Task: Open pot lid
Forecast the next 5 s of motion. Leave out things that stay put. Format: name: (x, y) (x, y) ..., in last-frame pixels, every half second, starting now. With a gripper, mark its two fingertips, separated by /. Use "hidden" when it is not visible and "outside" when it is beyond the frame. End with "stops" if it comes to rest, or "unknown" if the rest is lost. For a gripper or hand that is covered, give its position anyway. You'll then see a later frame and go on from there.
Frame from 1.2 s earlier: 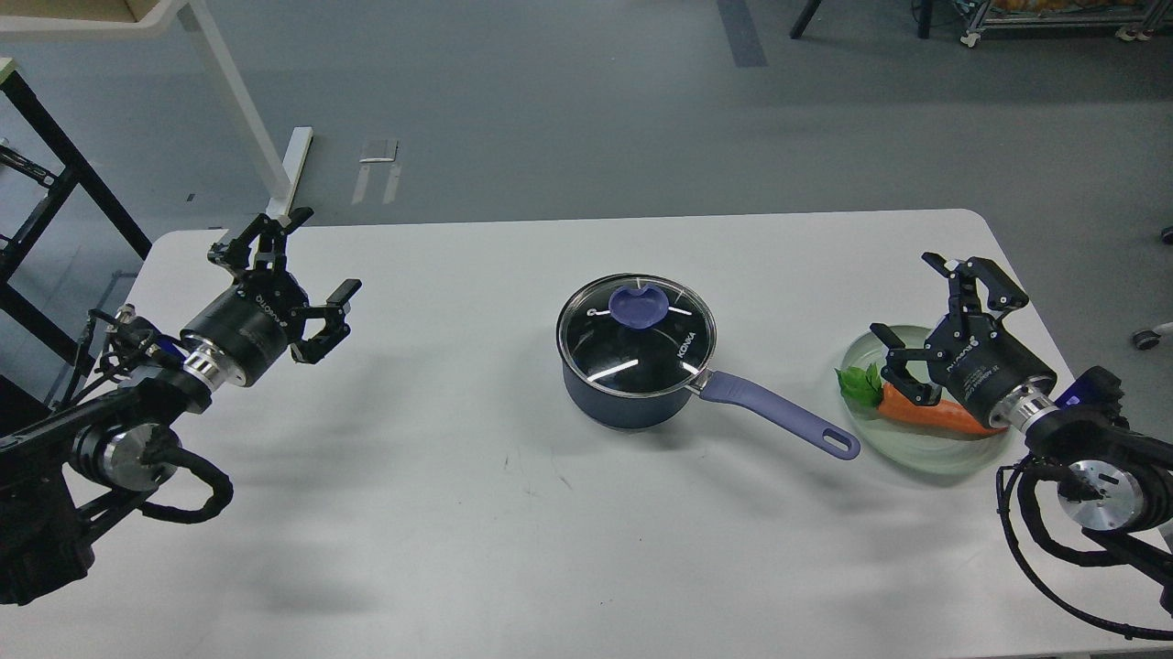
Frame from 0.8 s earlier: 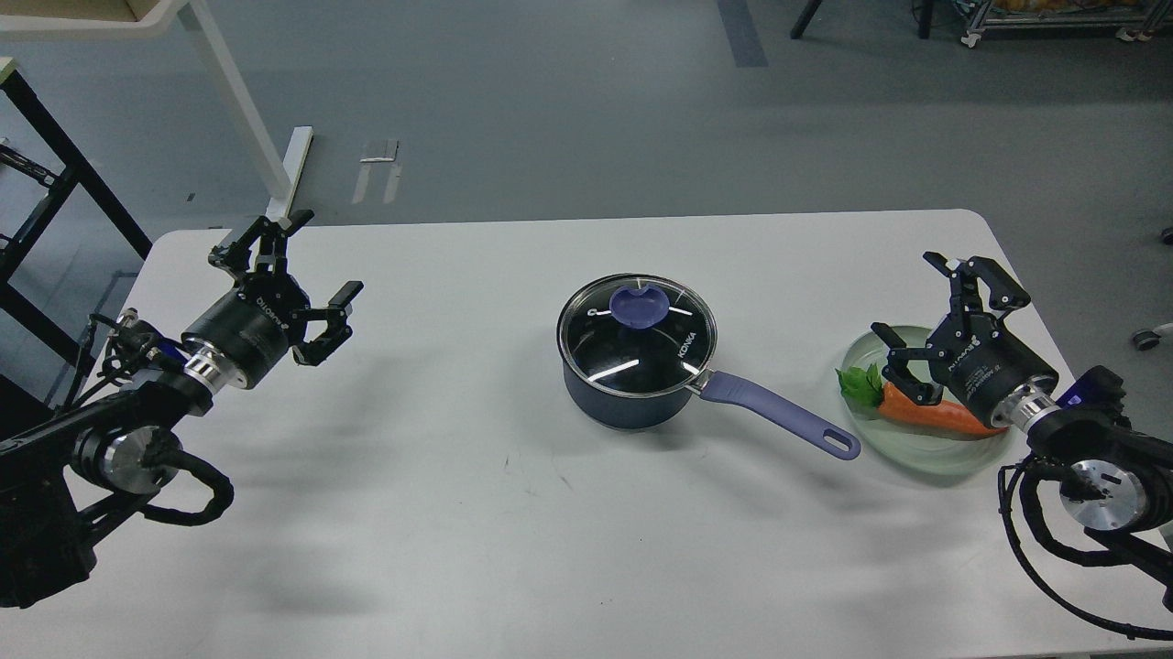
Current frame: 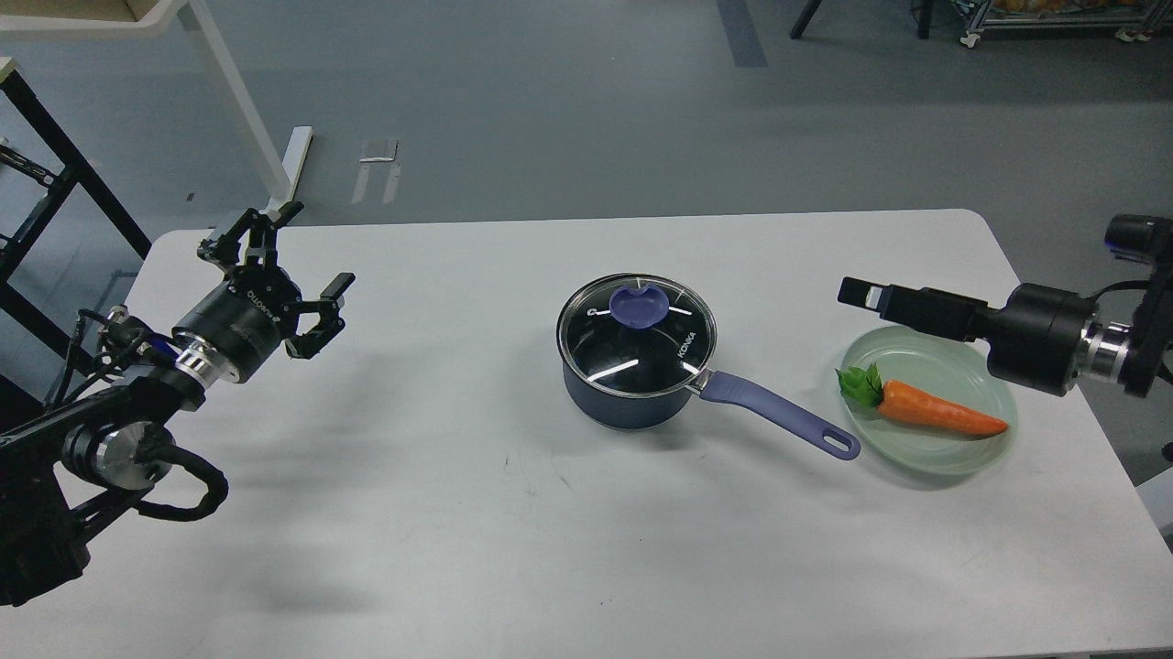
glass lid with blue knob: (636, 335) (636, 335) (636, 335) (636, 335) (635, 336) (634, 339) (634, 339) (634, 339) (635, 338) (636, 334) (531, 339)
robot's left gripper: (292, 202)/(342, 267) (288, 197)/(340, 262) (282, 193)/(334, 258) (282, 186)/(336, 252) (270, 181)/(322, 249) (371, 114)/(370, 176) (615, 279)/(575, 222) (681, 317)/(646, 253) (674, 335)/(640, 273) (660, 330)/(643, 301) (639, 291)/(626, 268)
robot's right gripper: (840, 308)/(880, 307) (758, 405)/(794, 356) (771, 433)/(796, 383) (779, 436)/(794, 404) (789, 438)/(799, 417) stops

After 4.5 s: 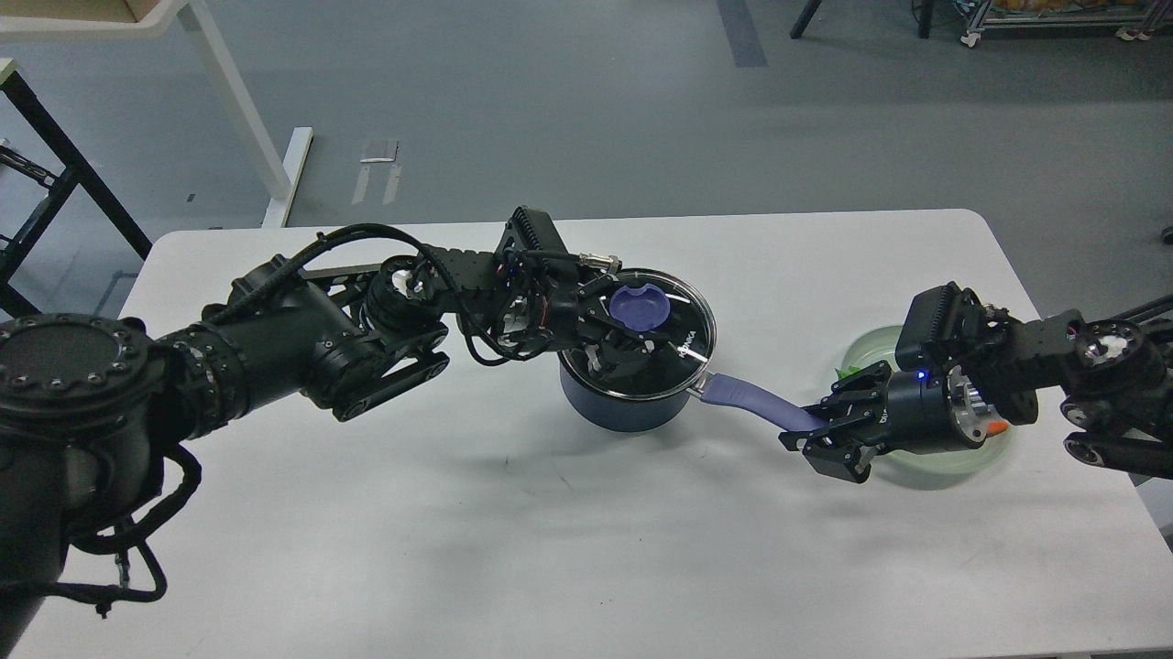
glass lid with blue knob: (636, 333) (520, 340) (404, 346) (318, 377) (282, 418) (272, 434) (276, 444) stops
robot's left gripper: (659, 328)/(645, 303) (628, 286)/(615, 263) (423, 273)/(406, 254) (325, 377)/(306, 359) (293, 409)/(267, 386) (290, 432)/(250, 399) (295, 437)/(245, 395) (310, 389)/(255, 366) (265, 234)/(245, 286) (256, 138)/(271, 211) (279, 109)/(304, 181)
robot's right gripper: (789, 444)/(799, 424) (792, 444)/(802, 424) (792, 443)/(802, 422) (793, 443)/(804, 422) (793, 443)/(804, 422) (792, 443)/(803, 421) (792, 443)/(803, 421) (791, 445)/(805, 418) (793, 438)/(825, 384) (809, 203)/(857, 203) (924, 61)/(903, 135)

